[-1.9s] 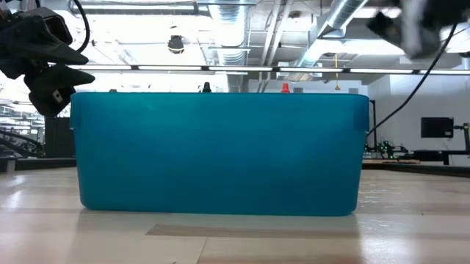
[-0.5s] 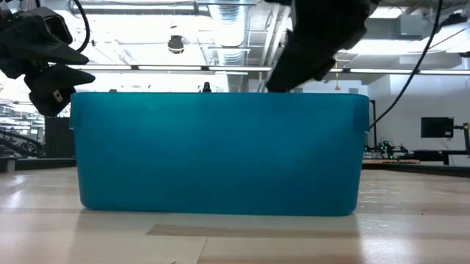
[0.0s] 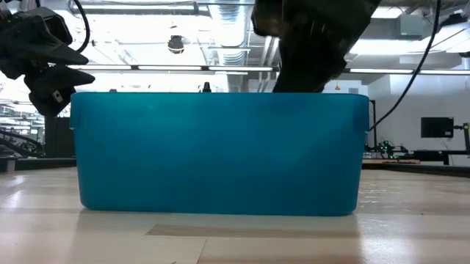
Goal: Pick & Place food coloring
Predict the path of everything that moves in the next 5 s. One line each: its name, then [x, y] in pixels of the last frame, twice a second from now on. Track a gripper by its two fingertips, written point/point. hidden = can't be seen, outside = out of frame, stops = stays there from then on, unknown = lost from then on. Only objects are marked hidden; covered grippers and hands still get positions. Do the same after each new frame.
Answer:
teal plastic bin: [220, 153] [220, 153] [220, 153] [220, 153] [220, 153] [249, 153] stops
robot's right gripper: [265, 120]/[266, 122] [275, 127]/[275, 128] [283, 135]/[283, 136] [282, 139]/[282, 140] [284, 137]/[284, 138] [276, 158]/[277, 159] [275, 158]/[276, 159] [276, 158]/[276, 160] [273, 140]/[273, 142] [260, 74]/[260, 79] [290, 42]/[289, 47]

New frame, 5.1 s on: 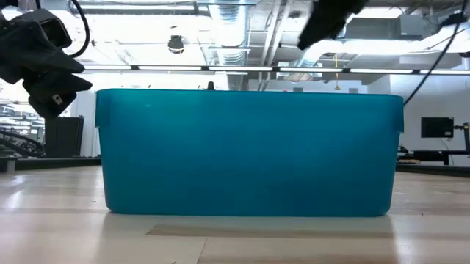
robot's left gripper: [91, 84]/[84, 70] [92, 21]/[77, 4] [100, 20]/[86, 5] [113, 47]/[103, 35] [113, 48]/[103, 36] [113, 44]/[102, 32] [118, 53]/[110, 43] [116, 71]/[107, 62] stops
robot's right gripper: [299, 42]/[298, 48] [341, 29]/[337, 38] [364, 33]/[360, 43] [365, 62]/[362, 71] [366, 49]/[362, 58] [380, 59]/[376, 66] [378, 64]/[375, 71] stops

